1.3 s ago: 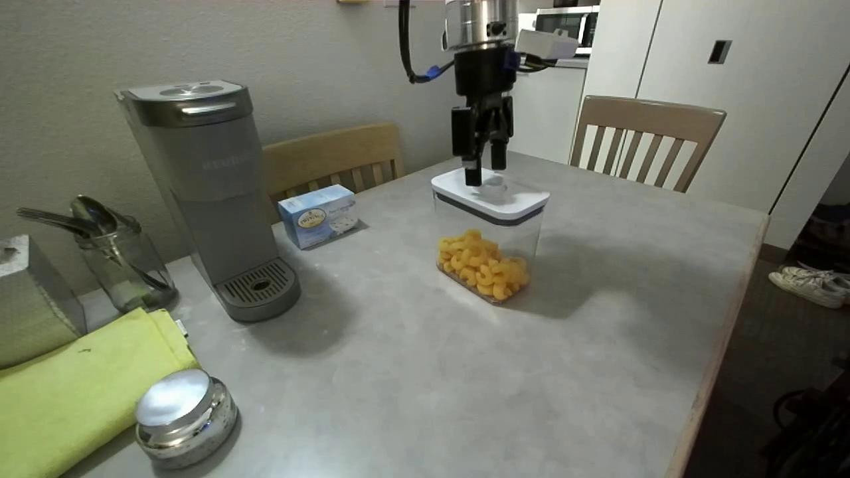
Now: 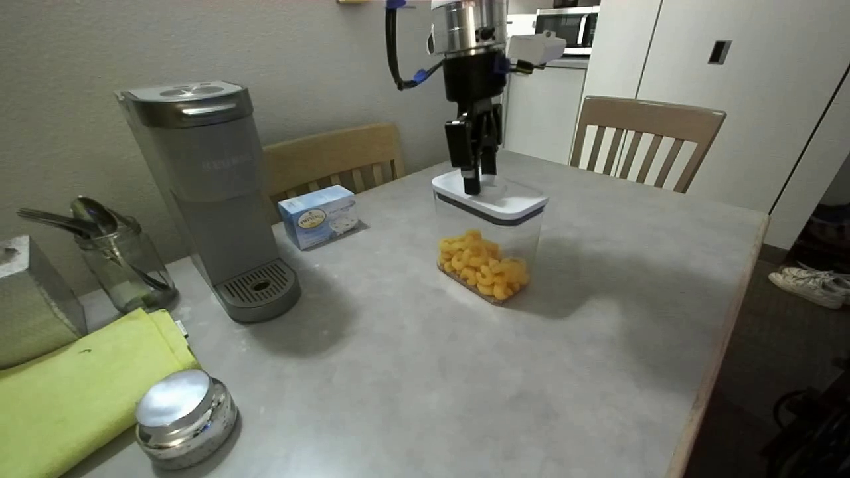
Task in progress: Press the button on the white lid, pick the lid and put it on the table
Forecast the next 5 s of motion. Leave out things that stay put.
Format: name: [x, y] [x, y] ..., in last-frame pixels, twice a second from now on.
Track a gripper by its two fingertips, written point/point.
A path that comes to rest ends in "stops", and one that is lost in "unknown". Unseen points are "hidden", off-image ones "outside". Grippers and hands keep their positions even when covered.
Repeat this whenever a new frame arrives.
white rectangular lid: [489, 197] [487, 198] [488, 196] [489, 186] [484, 163] [489, 141] [506, 125] [529, 130] [547, 161] [551, 188] [550, 222]
gripper: [487, 178]/[473, 192] [482, 180]/[472, 191] [484, 179]/[473, 191] [485, 168]/[474, 179] [478, 148]/[466, 157] [482, 119]/[469, 127] [501, 109]/[491, 116] [523, 115]/[516, 121] [540, 147]/[535, 154] [545, 177]/[541, 185] [543, 210]/[541, 219]

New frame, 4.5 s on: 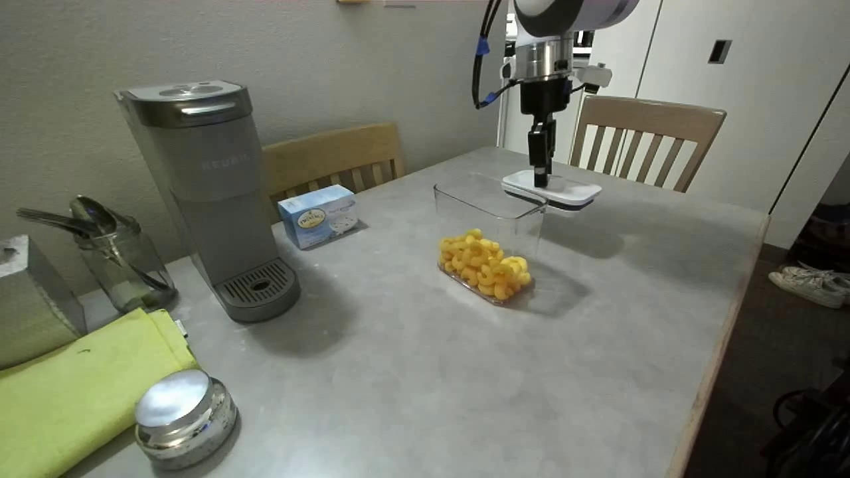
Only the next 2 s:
white rectangular lid: [551, 190] [550, 225] stops
gripper: [545, 179]/[542, 187] [543, 212]/[541, 221] [540, 215]/[539, 224] [538, 196]/[535, 211] [542, 163]/[537, 176]

